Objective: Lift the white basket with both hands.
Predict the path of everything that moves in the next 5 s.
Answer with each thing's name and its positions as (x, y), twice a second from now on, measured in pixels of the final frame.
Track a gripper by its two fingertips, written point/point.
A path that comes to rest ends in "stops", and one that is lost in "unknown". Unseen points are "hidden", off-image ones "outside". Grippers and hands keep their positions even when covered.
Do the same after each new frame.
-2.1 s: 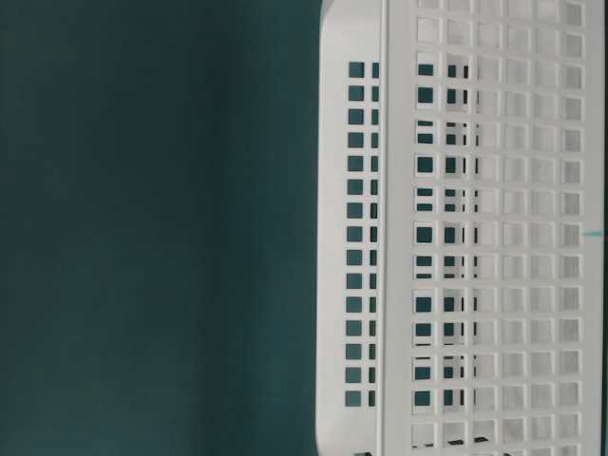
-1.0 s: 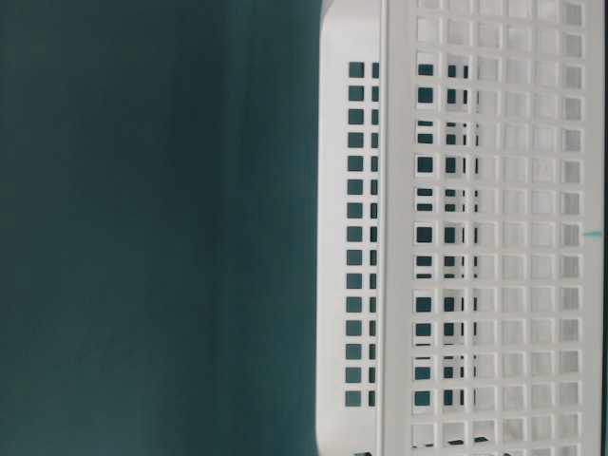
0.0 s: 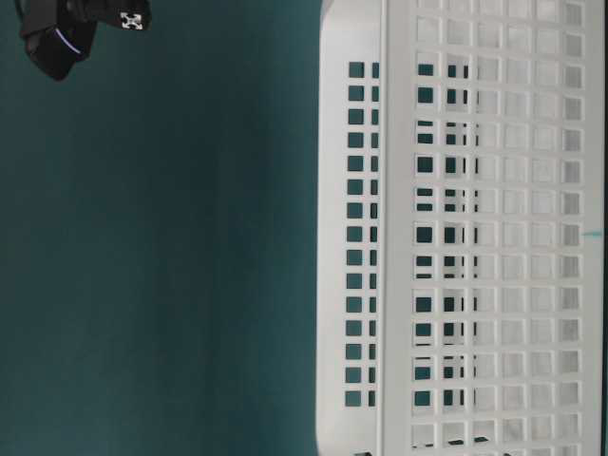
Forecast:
white plastic basket: (463, 231) (463, 231) (463, 231) (463, 231) (463, 231) (452, 231) (437, 231) (300, 226) (93, 216) (16, 207) hidden
left gripper: outside outside (403, 440)/(399, 450) (450, 431)/(441, 454) (471, 427)/(461, 454) (463, 431)/(455, 454) (452, 435)/(447, 454) (322, 428)/(318, 442) (103, 415)/(99, 426) outside outside
right gripper: outside (337, 41)/(334, 36) (387, 43)/(383, 31) (452, 42)/(443, 11) (465, 41)/(457, 5) (454, 36)/(448, 9) (439, 29)/(435, 14) outside outside outside outside

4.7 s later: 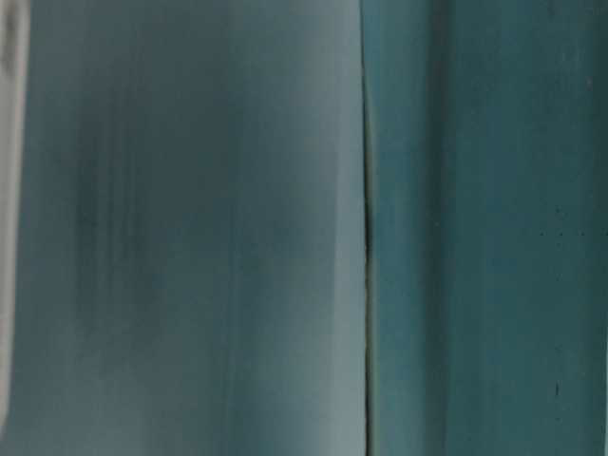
white plastic basket: (4, 204) hidden hidden (88, 227) (267, 240) (398, 247) (439, 239) (451, 238) (457, 235) (462, 232) (464, 235)
left gripper: outside outside outside outside outside (419, 454)/(415, 454) (460, 451)/(456, 454) (468, 446)/(465, 454) (474, 442)/(472, 451) (474, 433)/(469, 453) (463, 409)/(452, 454)
right gripper: outside outside outside outside (269, 27)/(268, 19) (394, 36)/(392, 28) (448, 21)/(445, 14) (462, 21)/(459, 13) (469, 18)/(466, 11) (474, 19)/(471, 9) (467, 37)/(462, 3)

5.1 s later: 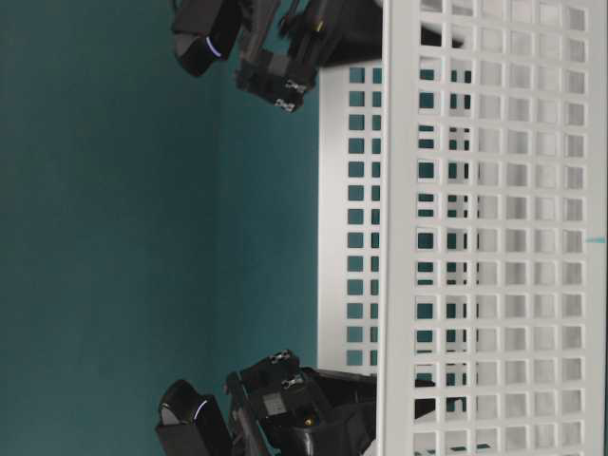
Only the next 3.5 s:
right gripper: (464, 44)/(458, 0) (367, 39)/(362, 7) (271, 34)/(266, 14) (175, 29)/(169, 21) outside outside outside outside

